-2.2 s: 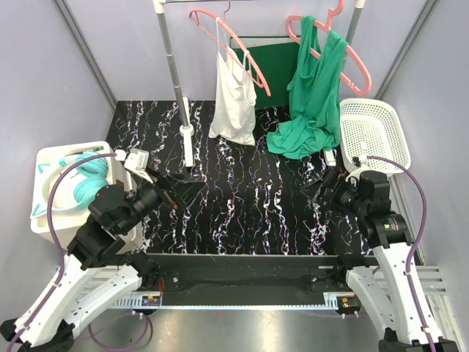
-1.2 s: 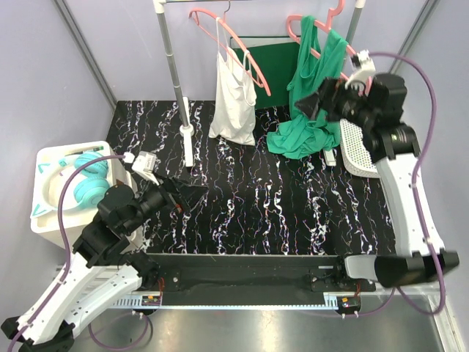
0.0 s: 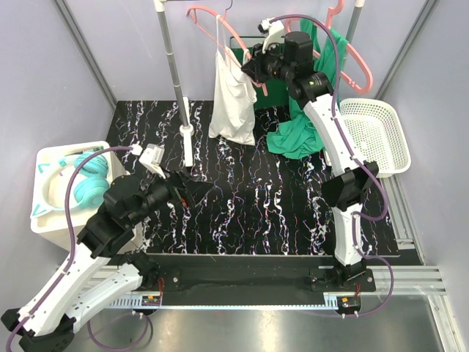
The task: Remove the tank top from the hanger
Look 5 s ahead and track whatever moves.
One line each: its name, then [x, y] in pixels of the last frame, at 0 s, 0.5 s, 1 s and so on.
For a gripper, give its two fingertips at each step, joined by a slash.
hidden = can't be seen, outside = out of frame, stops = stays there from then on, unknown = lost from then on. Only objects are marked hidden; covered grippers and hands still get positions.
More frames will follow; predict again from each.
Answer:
white tank top: [232, 100] [237, 102] [254, 108] [253, 148] [252, 179] [251, 187] [251, 188] [249, 187] [247, 185] stops
thin pink hanger with metal hook: [229, 44] [234, 44] [248, 52] [250, 113] [252, 156] [250, 163] [249, 164] [242, 160] [234, 153] [231, 149] [230, 149]
robot's left gripper: [194, 177]/[213, 183] [199, 171]/[218, 176] [201, 165]/[220, 172] [208, 151]/[226, 161] [225, 133]/[243, 141] [234, 130]/[244, 134] [249, 134]/[251, 135] [243, 133]/[243, 133] [226, 124]/[226, 124] stops
robot's right gripper: [243, 68]/[245, 67] [245, 66]/[247, 65] [258, 73]/[259, 72] [268, 144]/[270, 144] [270, 177]/[271, 176] [271, 184]/[271, 183] [271, 185]/[272, 184] [272, 182]/[282, 174] [288, 161]/[309, 159] [264, 161]/[277, 158] [258, 153]/[269, 151]

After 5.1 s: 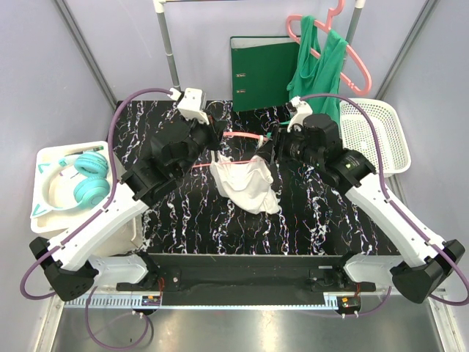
white tank top: [245, 184] [248, 182] [248, 183] [238, 191] [229, 198] [228, 199] [230, 201] [230, 202] [233, 195] stops
thin pink hanger with metal hook: [229, 149] [227, 147] [227, 153] [226, 155] [225, 156] [230, 160] [239, 166] [246, 166] [251, 165] [250, 167] [255, 175]
robot's left gripper: [225, 121]/[225, 121] [227, 120]/[227, 120] [223, 125]/[223, 125] [210, 125]/[210, 125] [221, 126]/[221, 126] [228, 134]/[228, 134] [243, 140]/[243, 140] [230, 130]/[249, 142] [218, 147]/[234, 156] [231, 153]/[240, 158] [227, 142]/[227, 142]
robot's right gripper: [258, 151]/[267, 150] [259, 144]/[262, 144] [276, 148]/[276, 148] [286, 176]/[286, 176] [281, 191]/[298, 187] [276, 188]/[293, 177] [265, 185]/[271, 179] [266, 188]/[267, 187] [270, 187]/[271, 186] [271, 188]/[272, 187] [275, 198]/[276, 197]

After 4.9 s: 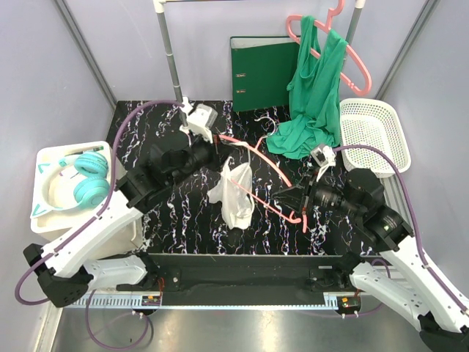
white tank top: [233, 194] [216, 191] [207, 200] [207, 207] stops
thin pink hanger with metal hook: [253, 172] [264, 190] [280, 178] [266, 156] [252, 152] [251, 146] [251, 140] [245, 134] [239, 141] [242, 98] [219, 49]
robot's left gripper: [233, 147]/[233, 147] [190, 129]/[190, 129] [183, 144]/[183, 144] [217, 152]/[236, 161] [252, 148]/[268, 148] [269, 142]/[276, 141] [281, 140]/[282, 140] [267, 135]/[267, 135] [257, 134]/[261, 130] [193, 152]/[208, 150] [181, 174]/[198, 172]
robot's right gripper: [273, 194]/[274, 194] [289, 215]/[290, 214] [308, 203]/[308, 202] [286, 178]/[287, 177] [271, 171]/[272, 170] [267, 175]/[269, 174] [267, 185]/[276, 178] [272, 197]/[282, 188] [271, 186]/[271, 186] [265, 142]/[265, 142] [242, 95]/[242, 95]

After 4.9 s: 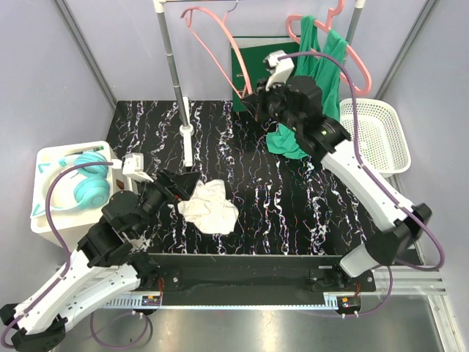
white tank top: [207, 207] [207, 207] [207, 207] [207, 207] [207, 207] [209, 208] [213, 208] [229, 207] [306, 171] [362, 145] [364, 145]
thin pink hanger with metal hook: [221, 51] [198, 31] [203, 39] [207, 48] [201, 47] [207, 48] [202, 50] [206, 48] stops
robot's left gripper: [181, 174]/[199, 172] [179, 176]/[195, 175] [177, 178]/[194, 176] [181, 179]/[199, 177] [180, 178]/[198, 177] [178, 180]/[196, 179] [178, 180]/[195, 179] [176, 180]/[193, 179] [178, 180]/[195, 179] [183, 182]/[200, 182] [186, 184]/[203, 186]
robot's right gripper: [245, 99]/[245, 99] [221, 80]/[222, 80] [216, 90]/[217, 90] [224, 129]/[244, 125] [235, 188]/[254, 183] [205, 212]/[223, 207] [206, 208]/[220, 204] [232, 206]/[232, 206] [309, 165]/[309, 165] [371, 131]/[371, 131] [371, 113]/[389, 129]

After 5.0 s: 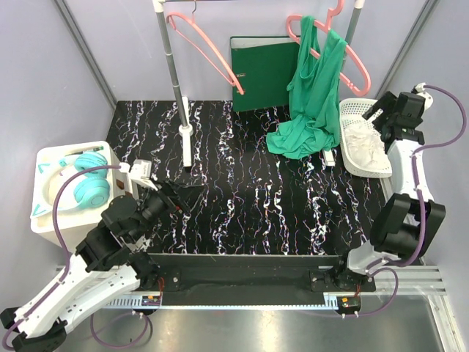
green tank top: [311, 103] [311, 103] [311, 102] [310, 101] [309, 100] [309, 100] [310, 102] [308, 102] [305, 102] [304, 102] [301, 117]
thick pink plastic hanger: [331, 49] [331, 49] [330, 49] [325, 48] [321, 45] [323, 45] [328, 49] [323, 50] [318, 50] [319, 54] [315, 91]
robot's left gripper: [187, 184]/[203, 186] [191, 188]/[208, 192] [207, 198]/[222, 202] [207, 191]/[221, 194] [210, 190]/[225, 193] [211, 190]/[225, 193] [211, 190]/[226, 193] [210, 189]/[224, 192] [208, 186]/[223, 190] [208, 181]/[223, 186] [217, 171]/[231, 178]
robot's right gripper: [369, 114]/[388, 130] [376, 117]/[399, 134] [368, 66]/[393, 76] [341, 61]/[362, 64] [340, 63]/[359, 62] [341, 56]/[361, 55] [342, 52]/[359, 50] [335, 54]/[341, 53] [328, 53]/[328, 53] [333, 51]/[333, 51] [323, 97]/[323, 97]

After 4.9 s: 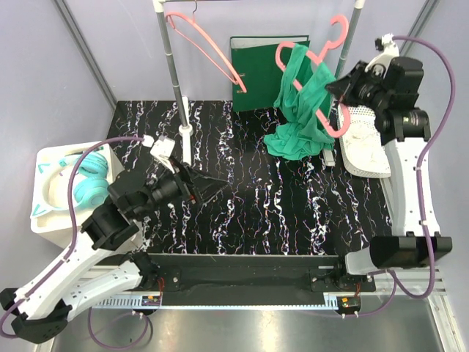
green tank top: [303, 112] [290, 140] [291, 172] [281, 182] [278, 183] [271, 181] [254, 185] [245, 187] stops
thick pink plastic hanger: [317, 82] [305, 137] [293, 184] [287, 187] [284, 185] [267, 177] [237, 173] [221, 172] [219, 172] [217, 172] [212, 174]
robot's left gripper: [213, 175]/[227, 181] [268, 172]/[281, 182] [281, 158]/[300, 172] [271, 148]/[291, 159] [276, 152]/[283, 156] [270, 147]/[273, 148] [231, 147]/[234, 148] [218, 148]/[221, 148] [218, 148]/[221, 148] [216, 148]/[219, 148] [204, 150]/[207, 150]
robot's right gripper: [328, 86]/[328, 86] [319, 144]/[319, 144] [303, 189]/[303, 189] [299, 194]/[299, 194] [297, 192]/[297, 192] [294, 191]/[299, 187] [289, 177]/[304, 177] [261, 177]/[279, 172] [242, 181]/[255, 176] [245, 177]/[245, 177] [274, 179]/[274, 179]

